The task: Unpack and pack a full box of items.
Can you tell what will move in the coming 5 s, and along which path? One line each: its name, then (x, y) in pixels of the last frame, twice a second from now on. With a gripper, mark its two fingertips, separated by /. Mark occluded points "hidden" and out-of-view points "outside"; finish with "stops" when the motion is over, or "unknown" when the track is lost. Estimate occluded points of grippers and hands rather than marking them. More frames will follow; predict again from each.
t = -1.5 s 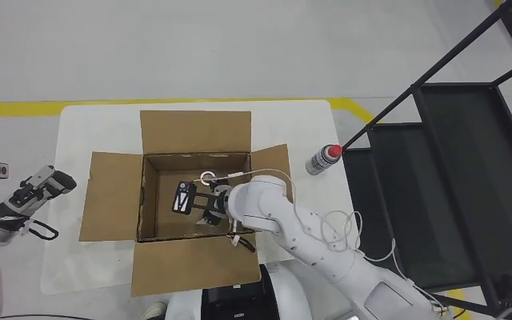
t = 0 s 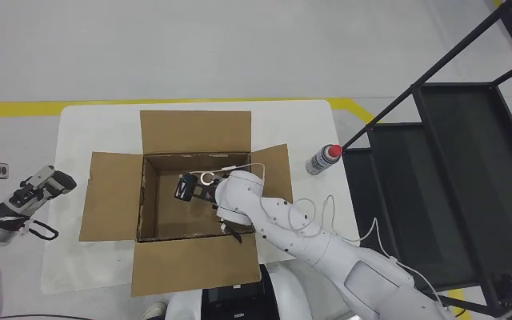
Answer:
small dark cylinder: hidden hidden (286, 168) (315, 192) (307, 213) (313, 207) (316, 203) stops
robot's right gripper: (212, 200)/(219, 181) (224, 187)/(235, 164) (279, 178)/(297, 161) (308, 200)/(326, 186) (300, 217)/(314, 206) (305, 210)/(319, 202) (308, 204)/(323, 198) (303, 201)/(335, 190) (309, 184)/(359, 162) (218, 196)/(255, 149) (184, 206)/(218, 166)

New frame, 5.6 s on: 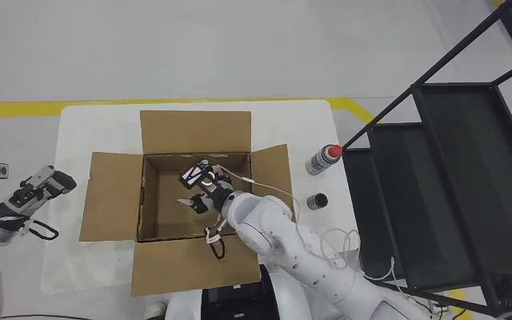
white tape roll: (208, 178) hidden (208, 178) (208, 178) (208, 178) (208, 178) (208, 178) (204, 177) (197, 176) (196, 175) (217, 175)
robot's right gripper: (177, 203)/(215, 167) (183, 194)/(227, 182) (183, 195)/(228, 183) (188, 190)/(231, 181) (202, 181)/(228, 178) (203, 180)/(226, 178) (205, 178)/(224, 177) (214, 177)/(214, 177) (201, 175)/(201, 175) (199, 172)/(200, 172) (214, 166)/(214, 166)

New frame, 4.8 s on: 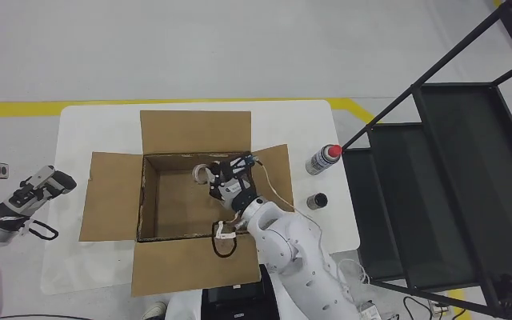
white tape roll: (201, 174) (241, 176) (286, 193) (298, 200) (312, 200) (328, 204) (324, 218) (333, 223) (327, 222) stops
robot's right gripper: (206, 168)/(207, 168) (241, 168)/(241, 167) (291, 187)/(291, 187) (302, 193)/(303, 192) (303, 192)/(303, 192) (336, 198)/(336, 197) (328, 212)/(328, 212) (337, 219)/(338, 219) (332, 217)/(332, 217) (318, 218)/(343, 212) (321, 229)/(356, 215)

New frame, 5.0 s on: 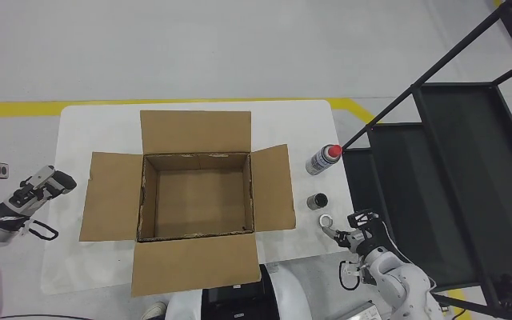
white tape roll: (326, 221) (326, 221) (326, 221) (326, 221) (331, 218) (341, 213) (300, 207) (248, 200) (223, 203) (210, 205) (202, 205)
robot's right gripper: (321, 229)/(356, 215) (316, 228)/(350, 213) (322, 223)/(341, 217) (324, 221)/(340, 217) (325, 220)/(330, 218) (342, 210)/(342, 210) (323, 196)/(324, 196) (250, 192)/(251, 191) (218, 190)/(221, 186) (238, 221)/(271, 182) (310, 218)/(347, 190)

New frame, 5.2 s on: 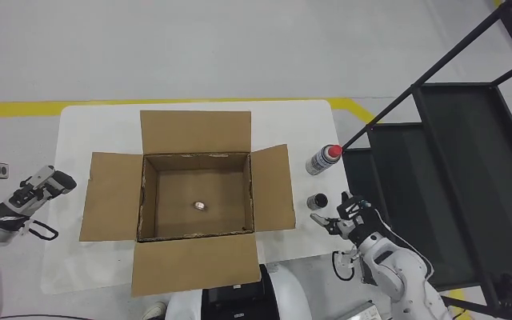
white tape roll: (199, 206) (211, 210) (216, 214) (215, 216) (214, 223) stops
small dark cylinder: (317, 202) (317, 202) (318, 201) (314, 197) (270, 197) (237, 195) (211, 190) (183, 189) (176, 188) (180, 188) (191, 195)
robot's right gripper: (309, 216)/(344, 193) (305, 206)/(338, 191) (305, 205)/(327, 195) (319, 197)/(332, 189) (284, 204)/(298, 187) (207, 202)/(216, 183) (206, 199)/(215, 180) (183, 198)/(188, 179) (176, 204)/(179, 188) (182, 208)/(189, 174) (179, 209)/(194, 155)

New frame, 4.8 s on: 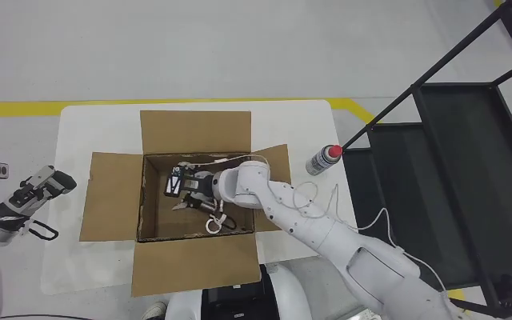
small dark cylinder: (182, 187) (205, 207) stops
spray can with red cap: (323, 159) (323, 159) (323, 159) (323, 159) (323, 159) (323, 159) (322, 156) (321, 150) (301, 153) (254, 170) (221, 186)
robot's right gripper: (174, 211)/(184, 164) (223, 199)/(254, 149) (277, 185)/(325, 154) (297, 172)/(345, 151) (308, 174)/(349, 164) (309, 166)/(347, 161) (308, 157)/(335, 154) (326, 144)/(347, 141) (258, 172)/(280, 149) (215, 184)/(233, 166) (209, 191)/(227, 173)

